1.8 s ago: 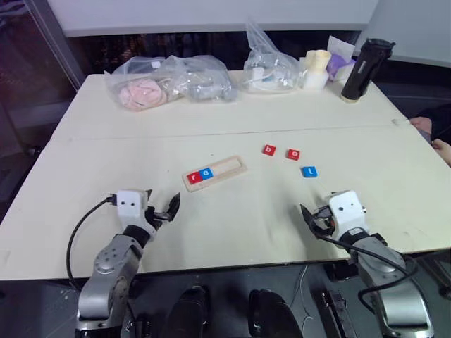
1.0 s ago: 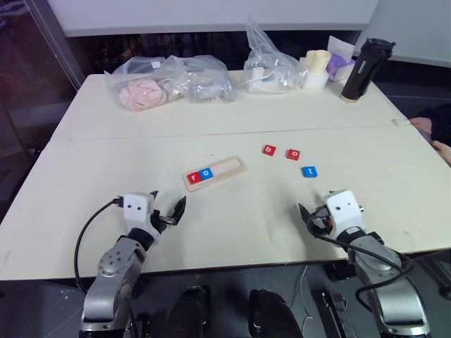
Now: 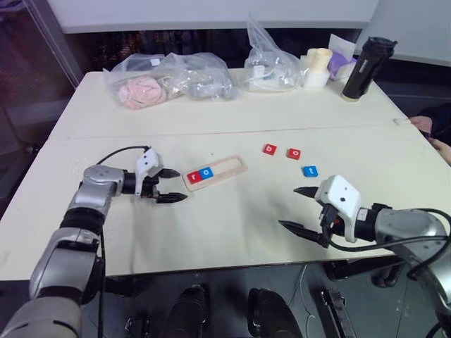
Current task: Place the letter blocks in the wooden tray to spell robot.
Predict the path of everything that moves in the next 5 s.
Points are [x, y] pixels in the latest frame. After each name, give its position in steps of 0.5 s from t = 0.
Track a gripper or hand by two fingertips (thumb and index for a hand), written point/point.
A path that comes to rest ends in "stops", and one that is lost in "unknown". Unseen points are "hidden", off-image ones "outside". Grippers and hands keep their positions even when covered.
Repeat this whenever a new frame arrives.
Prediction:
wooden tray: [215, 173] [216, 173] [218, 173] [222, 172] [233, 184] [243, 198] [248, 211] [250, 216] [250, 218] [247, 217] [244, 216]
red letter r block: [195, 177] [196, 176] [197, 176] [201, 175] [210, 185] [219, 198] [224, 208] [226, 214] [226, 216] [222, 216] [218, 216]
blue letter o block: [206, 173] [208, 172] [209, 172] [213, 172] [223, 183] [233, 196] [239, 208] [241, 214] [240, 215] [237, 215] [233, 215]
left gripper: [180, 174]/[188, 196] [184, 171]/[192, 193] [190, 169]/[197, 191] [196, 168]/[204, 190] [206, 177]/[212, 200] [216, 188]/[219, 212] [222, 199]/[224, 224] [224, 204]/[226, 231] [224, 204]/[226, 234] [208, 198]/[213, 228] [188, 190]/[197, 220]
right gripper: [278, 220]/[293, 190] [275, 215]/[292, 184] [273, 213]/[291, 183] [274, 213]/[292, 183] [275, 211]/[293, 181] [275, 209]/[295, 179] [276, 207]/[295, 178] [275, 209]/[293, 179] [273, 208]/[292, 178] [262, 181]/[286, 161] [249, 147]/[279, 140]
human hand on the left: [409, 119]/[416, 127] [408, 118]/[414, 126] [409, 119]/[416, 127] [416, 123]/[423, 132] [417, 124]/[423, 132] [418, 124]/[424, 132] [418, 124]/[424, 132] [418, 124]/[424, 132] [417, 123]/[423, 132] [412, 121]/[419, 129] [406, 119]/[413, 125]
human hand on the right: [429, 139]/[431, 145] [429, 141]/[432, 146] [433, 144]/[436, 151] [439, 148]/[442, 154] [439, 148]/[442, 155] [439, 148]/[442, 154] [438, 147]/[441, 154] [438, 147]/[441, 154] [441, 147]/[442, 154] [437, 141]/[436, 148] [431, 135]/[427, 141]

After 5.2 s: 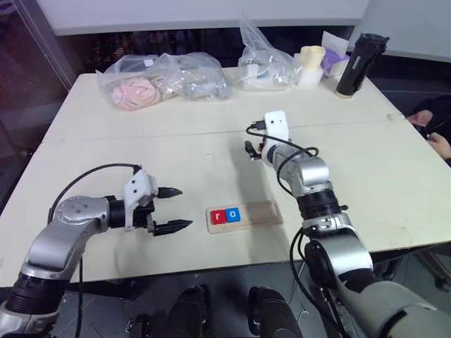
red letter b block: [266, 148] [264, 147] [262, 146] [278, 159] [304, 184] [307, 199] [306, 201] [307, 201] [286, 202] [254, 205] [248, 209]
left gripper: [183, 192]/[193, 222] [183, 193]/[194, 222] [183, 194]/[195, 222] [190, 197]/[201, 226] [196, 198]/[206, 228] stops
right gripper: [246, 142]/[277, 138] [249, 144]/[273, 140] [252, 146]/[269, 143] [270, 161]/[285, 157] [296, 188]/[311, 179] [298, 203]/[315, 186] [304, 214]/[311, 187] [300, 215]/[303, 190] [285, 210]/[285, 195] [254, 213]/[253, 197] [247, 217]/[246, 202]
human hand on the left: [407, 118]/[414, 125] [403, 118]/[411, 124] [400, 117]/[409, 123] [400, 117]/[409, 124] [402, 117]/[410, 124] [405, 117]/[413, 123] [403, 116]/[411, 123] [405, 118]/[412, 124] [409, 119]/[418, 125] [417, 121]/[427, 127] [424, 122]/[434, 128]
human hand on the right: [431, 134]/[428, 141] [427, 133]/[424, 139] [422, 132]/[421, 138] [420, 133]/[420, 138] [422, 133]/[422, 139] [424, 133]/[425, 139] [423, 131]/[424, 138] [422, 132]/[424, 139] [426, 134]/[427, 140] [436, 138]/[432, 143] [438, 139]/[432, 143]

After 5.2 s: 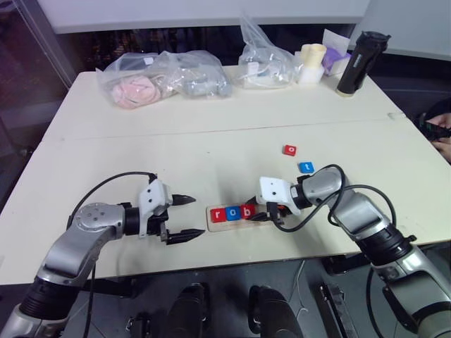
red letter r block: [218, 215] [218, 215] [218, 215] [217, 215] [215, 215] [213, 215] [210, 215] stops
blue letter o block: [233, 213] [233, 213] [233, 213] [231, 213] [229, 213] [227, 213] [224, 213] stops
red letter b block: [247, 211] [248, 211] [248, 211] [246, 212] [243, 212] [241, 212] [238, 212] stops
red letter o block: [290, 150] [290, 150] [290, 150] [288, 150] [289, 150] [289, 150] [286, 149] [282, 148] [287, 151] [298, 172] [305, 198]
left gripper: [197, 200]/[206, 231] [197, 200]/[206, 231] [197, 199]/[206, 230] [197, 197]/[206, 228] [198, 196]/[207, 227] [199, 197]/[209, 228] [202, 199]/[211, 230] [202, 199]/[211, 230] [203, 200]/[213, 231] [210, 202]/[218, 234] [216, 204]/[224, 237]
right gripper: [247, 219]/[245, 204] [252, 211]/[252, 190] [258, 202]/[260, 173] [256, 207]/[257, 177] [255, 210]/[255, 180] [269, 185]/[279, 162] [278, 150]/[303, 141] [272, 150]/[294, 145] [279, 154]/[294, 149] [290, 177]/[305, 170] [296, 202]/[314, 192]
human hand on the left: [426, 122]/[437, 128] [433, 120]/[440, 127] [439, 118]/[443, 126] [419, 96]/[418, 112] [397, 69]/[392, 84] [376, 59]/[371, 71] [373, 60]/[368, 72] outside outside outside outside
human hand on the right: [438, 139]/[432, 143] [439, 139]/[437, 142] [443, 137]/[445, 142] outside outside outside outside outside outside outside outside

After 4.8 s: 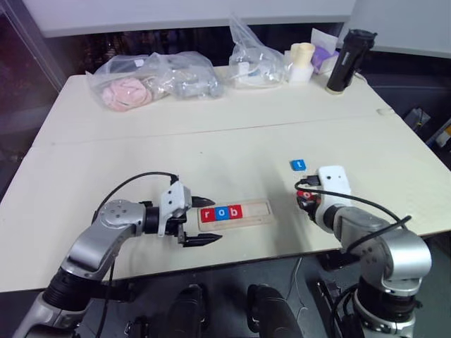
red letter o block: [304, 195] [305, 204] [306, 204] [309, 205] [297, 205] [275, 205] [259, 208] [257, 210] stops
left gripper: [216, 204]/[223, 237] [218, 205]/[225, 238] [227, 202]/[234, 235] [232, 203]/[239, 236] [232, 203]/[239, 236] [230, 204]/[239, 235] [227, 204]/[237, 235] stops
right gripper: [297, 200]/[311, 192] [293, 205]/[319, 192] [293, 222]/[306, 197] [301, 222]/[310, 194] [289, 218]/[296, 195] [270, 215]/[273, 196] [256, 216]/[256, 200] [254, 218]/[254, 202] [252, 223]/[251, 193] [255, 220]/[255, 190] [258, 217]/[259, 188]

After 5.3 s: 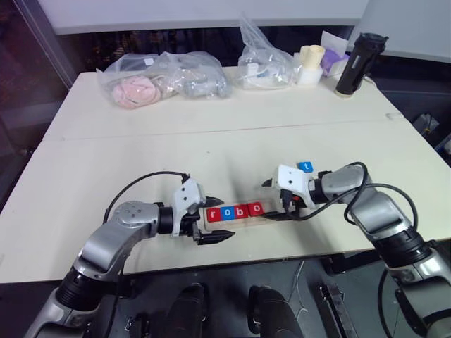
blue letter t block: [305, 167] [305, 167] [305, 167] [305, 167] [304, 166] [303, 167] [304, 167] hidden [302, 206] [300, 207] [299, 209]
right gripper: [260, 215]/[261, 186] [261, 212]/[263, 183] [259, 209]/[262, 181] [270, 181]/[283, 159] [289, 163]/[315, 151] [295, 165]/[324, 157] [291, 166]/[320, 159] [293, 170]/[316, 164] [292, 192]/[311, 187] [286, 205]/[312, 197] [291, 210]/[311, 193]

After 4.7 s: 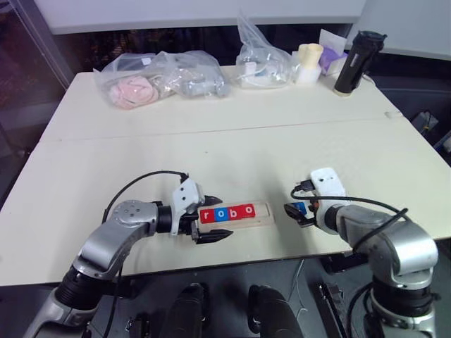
blue letter t block: [299, 208] [299, 209] [299, 209] [298, 208] [289, 205] [268, 205] [266, 207] stops
left gripper: [223, 201]/[234, 232] [223, 200]/[233, 230] [221, 199]/[231, 230] [216, 200]/[226, 230] [208, 198]/[216, 229] [209, 201]/[217, 232] stops
right gripper: [284, 205]/[314, 195] [295, 214]/[309, 192] [303, 225]/[306, 195] [295, 221]/[298, 196] [290, 214]/[291, 198] [269, 213]/[270, 197] [268, 215]/[268, 199] [264, 224]/[263, 193] [266, 215]/[265, 184] [268, 206]/[268, 175] [269, 202]/[269, 172]

